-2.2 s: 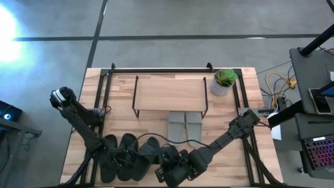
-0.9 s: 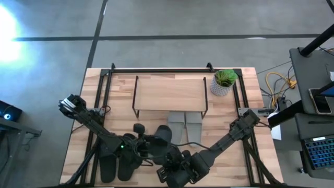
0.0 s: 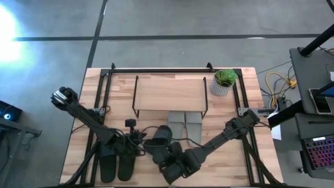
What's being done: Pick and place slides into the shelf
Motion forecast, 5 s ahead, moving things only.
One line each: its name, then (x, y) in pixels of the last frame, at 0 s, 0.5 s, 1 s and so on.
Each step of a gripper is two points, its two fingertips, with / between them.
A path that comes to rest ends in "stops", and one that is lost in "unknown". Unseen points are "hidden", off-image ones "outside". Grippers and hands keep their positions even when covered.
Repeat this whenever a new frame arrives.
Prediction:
dark grey slide: (162, 145) (161, 145) (159, 144) (157, 144) (156, 143) (157, 139) (157, 136) (156, 136) (156, 136) (157, 131) (159, 127)
robot's left gripper: (147, 134)/(147, 134) (147, 139)/(147, 139) (146, 141)/(146, 141) (143, 139)/(143, 139) (139, 144)/(139, 144) (137, 147)/(137, 147) (135, 145)/(135, 145) stops
robot's right gripper: (169, 160)/(173, 158) (175, 147)/(175, 147) (170, 141)/(170, 141) (174, 141)/(174, 141) (157, 170)/(157, 170) (152, 159)/(152, 159) (155, 145)/(155, 145) (155, 164)/(155, 164) (153, 157)/(153, 157) (153, 152)/(153, 152) (159, 142)/(159, 142)

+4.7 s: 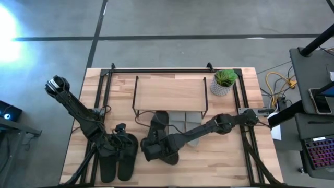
dark grey slide: (160, 151) (160, 151) (160, 151) (160, 151) (162, 151) (165, 153) stops
robot's left gripper: (135, 145)/(135, 145) (135, 145)/(135, 145) (134, 148)/(134, 148) (140, 144)/(140, 144) (146, 131)/(146, 134) (150, 145)/(150, 148) (146, 140)/(146, 144) (146, 145)/(146, 146) (144, 146)/(144, 148) (132, 148)/(132, 149) (121, 148)/(121, 149)
robot's right gripper: (154, 147)/(154, 147) (163, 141)/(163, 141) (164, 149)/(164, 149) (167, 163)/(173, 163) (171, 166)/(176, 167) (175, 167)/(180, 167) (189, 174)/(194, 174) (181, 161)/(183, 161) (154, 174)/(158, 172) outside (124, 162)/(127, 161)

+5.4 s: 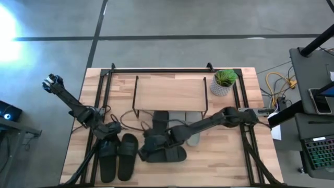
dark grey slide: (166, 155) (166, 154) (165, 154) (165, 154) (165, 154) (165, 154) (163, 155) (159, 159) (153, 166) (150, 163) (147, 158)
robot's left gripper: (121, 145)/(121, 146) (123, 145)/(123, 146) (125, 146)/(124, 147) (127, 148)/(127, 149) (127, 148)/(127, 149) (127, 148)/(127, 149) (127, 148)/(127, 149) (127, 148)/(127, 149) (129, 148)/(129, 149) (132, 149)/(131, 150) (135, 152)/(135, 154)
robot's right gripper: (141, 154)/(144, 151) (146, 152)/(147, 152) (178, 150)/(180, 150) (177, 157)/(182, 158) (175, 155)/(181, 156) (171, 155)/(177, 155) (171, 154)/(171, 154) (165, 163)/(165, 163) (157, 163)/(157, 163) (149, 158)/(149, 158) (147, 150)/(147, 150)

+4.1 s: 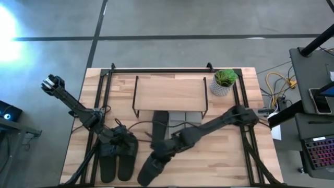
dark grey slide: (152, 168) (149, 162) (146, 156) (144, 152) (145, 151) (145, 151) (144, 151) (144, 151) (143, 147) stops
robot's left gripper: (130, 148)/(130, 149) (133, 150)/(132, 151) (135, 153)/(135, 154) (135, 152)/(135, 153) (136, 151)/(136, 153) (136, 151)/(136, 153) (136, 152)/(136, 154) (135, 151)/(135, 152) (135, 151)/(135, 152) (135, 151)/(135, 152) (129, 146)/(129, 148)
robot's right gripper: (155, 164)/(155, 164) (148, 156)/(149, 156) (146, 148)/(146, 148) (142, 145)/(142, 143) (139, 139)/(143, 132) (154, 149)/(158, 145) (160, 150)/(160, 150) (157, 147)/(157, 147) (150, 141)/(150, 141) (157, 143)/(157, 142) (152, 171)/(153, 171)

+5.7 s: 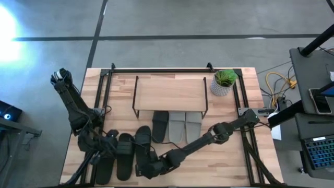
dark grey slide: (143, 147) (144, 134) (145, 127) stops
light grey slide: (194, 128) (194, 128) (193, 128) (193, 127) (193, 127) (193, 127) (193, 127) (193, 127) (193, 126) (193, 124) (194, 121)
robot's right gripper: (142, 174)/(142, 174) (141, 158)/(141, 158) (143, 146)/(143, 146) (141, 147)/(141, 147) (175, 158)/(175, 158) (178, 161)/(178, 161) (168, 156)/(168, 156) (191, 154)/(191, 154) (194, 148)/(194, 148) (194, 141)/(194, 141) (190, 141)/(190, 141)

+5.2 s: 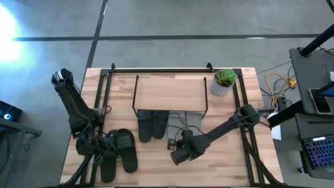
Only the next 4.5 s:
dark grey slide: (160, 122) (160, 122) (160, 122) (160, 121) (160, 120) (160, 118) (160, 116) stops
dark grey slide: (145, 125) (145, 125) (145, 125) (145, 125) (145, 125) (145, 125) (145, 124) (145, 121) (146, 115) (146, 113)
light grey slide: (176, 123) (176, 120) (177, 118) stops
robot's right gripper: (179, 145)/(179, 145) (174, 142)/(174, 142) (173, 136)/(173, 136) (164, 144)/(164, 144) (159, 136)/(159, 136) (159, 132)/(159, 132) (146, 145)/(146, 145) (148, 139)/(148, 139) (146, 128)/(146, 128) (145, 125)/(145, 125)

